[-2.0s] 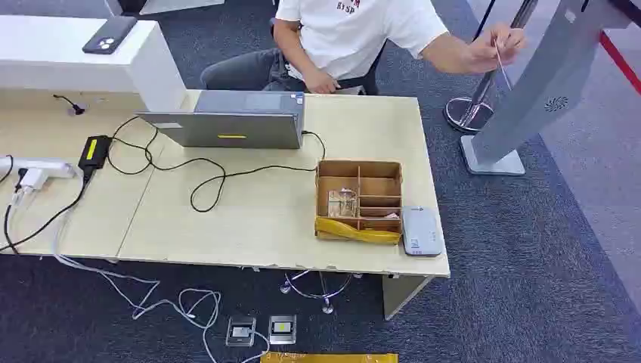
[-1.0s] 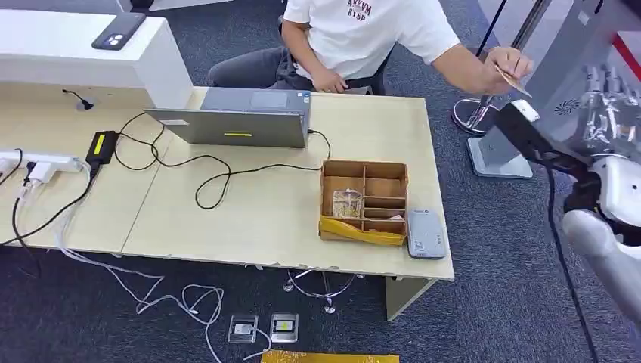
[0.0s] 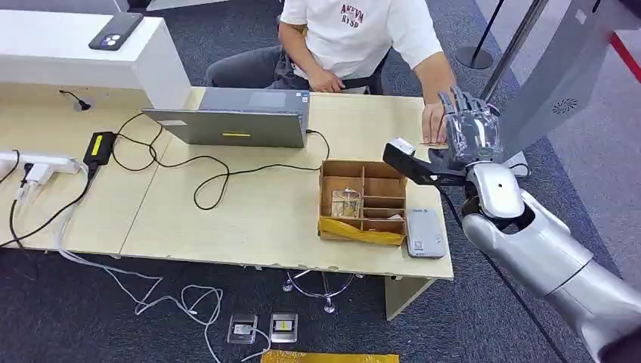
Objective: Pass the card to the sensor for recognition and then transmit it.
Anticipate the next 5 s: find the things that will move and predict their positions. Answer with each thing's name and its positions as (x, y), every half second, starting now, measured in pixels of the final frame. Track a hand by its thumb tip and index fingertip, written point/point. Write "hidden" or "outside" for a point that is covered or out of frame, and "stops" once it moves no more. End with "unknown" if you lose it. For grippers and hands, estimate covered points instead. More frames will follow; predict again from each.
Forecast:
yellow printed card: (440, 147) (434, 146) (430, 149) (428, 179) (426, 215) (425, 223) (424, 224) hidden (470, 140) (452, 122) (429, 102)
robot hand: (431, 151)/(443, 93) (434, 138)/(443, 116) (430, 139)/(439, 120) (432, 173)/(441, 157) (434, 216)/(443, 202) (433, 228)/(442, 215) (433, 228)/(443, 216) (442, 218)/(453, 201) (463, 155)/(476, 134) (451, 123)/(462, 101) (433, 111)/(444, 82)
human hand on the right: (431, 135)/(427, 141) (428, 136)/(424, 138) (390, 139)/(396, 149) (380, 143)/(389, 154) (377, 147)/(386, 157) (377, 149)/(385, 158) (378, 151)/(385, 159) (382, 153)/(389, 160) (398, 143)/(402, 154) (406, 125)/(413, 136) (411, 107)/(420, 117)

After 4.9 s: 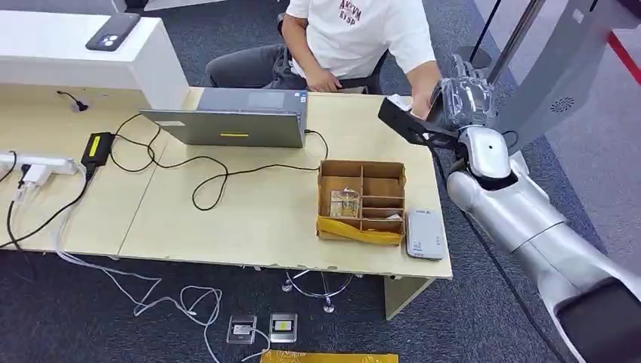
yellow printed card: (434, 103) (413, 95) (350, 131) stops
robot hand: (434, 106)/(443, 84) (432, 132)/(449, 74) (340, 188)/(362, 125) (344, 217)/(358, 155) (355, 233)/(362, 172) (367, 231)/(371, 174) (369, 235)/(373, 179) (371, 237)/(375, 182) (370, 226)/(376, 182) (365, 209)/(371, 180) (361, 206)/(366, 177)
human hand on the right: (411, 109)/(420, 119) (413, 100)/(421, 106) (355, 133)/(356, 141) (355, 135)/(357, 145) stops

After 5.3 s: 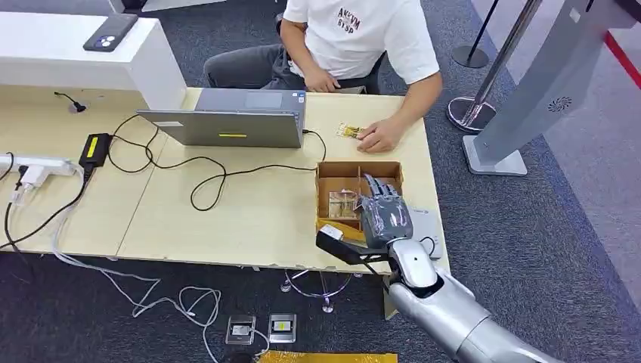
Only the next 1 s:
robot hand: (361, 205)/(366, 175) (382, 116)/(393, 105) (383, 95)/(394, 82)
human hand on the right: (357, 136)/(359, 147) (358, 135)/(359, 145) (372, 72)/(376, 109)

